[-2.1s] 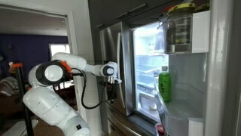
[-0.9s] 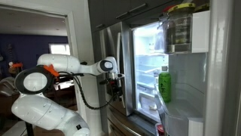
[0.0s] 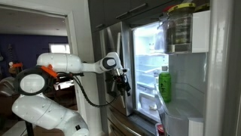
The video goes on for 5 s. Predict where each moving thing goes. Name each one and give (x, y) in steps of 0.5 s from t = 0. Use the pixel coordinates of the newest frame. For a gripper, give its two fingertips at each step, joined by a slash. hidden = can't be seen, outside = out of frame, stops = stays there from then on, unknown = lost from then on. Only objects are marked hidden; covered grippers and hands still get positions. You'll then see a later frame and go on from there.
gripper: (129, 96)/(123, 96) (143, 88)/(136, 88) (152, 83)/(145, 82) (154, 82)/(147, 81) (158, 82)/(153, 80) (168, 85)/(163, 82) (174, 86)/(169, 84) (175, 86)/(169, 83) (176, 88)/(169, 85) stops

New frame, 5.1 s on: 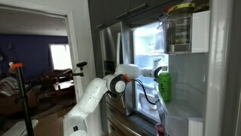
gripper: (175, 89)/(169, 87) (175, 90)/(170, 87) (175, 90)/(173, 89) (175, 89)/(173, 89) (177, 90)/(171, 87) (179, 91)/(173, 89) (178, 91)/(175, 89) (178, 88)/(175, 87) (173, 86)/(171, 84) (165, 89)/(163, 87) (159, 91)/(157, 89)

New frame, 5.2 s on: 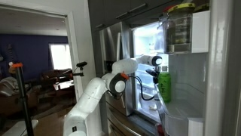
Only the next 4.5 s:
gripper: (158, 90)/(156, 89) (160, 89)/(156, 86) (159, 86)/(155, 82) (156, 86)/(154, 82) (157, 87)/(154, 83) (153, 88)/(150, 84) (153, 89)/(149, 85) (151, 89)/(147, 85) stops

